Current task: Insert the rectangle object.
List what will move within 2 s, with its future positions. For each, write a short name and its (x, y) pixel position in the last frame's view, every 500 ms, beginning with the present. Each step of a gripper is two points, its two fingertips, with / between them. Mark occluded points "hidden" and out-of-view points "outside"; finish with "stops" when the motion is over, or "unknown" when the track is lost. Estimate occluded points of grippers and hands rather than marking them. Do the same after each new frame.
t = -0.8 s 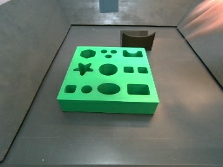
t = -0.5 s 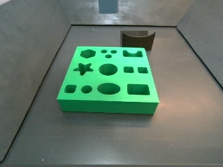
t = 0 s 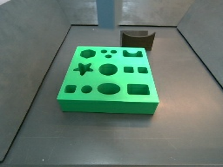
blue rectangular block: (108, 6) (127, 37) (131, 49) (136, 60) (140, 72)
robot gripper: outside (136, 36)/(116, 31) (137, 49)/(124, 43) (138, 62)/(131, 55) (139, 76)/(138, 66)

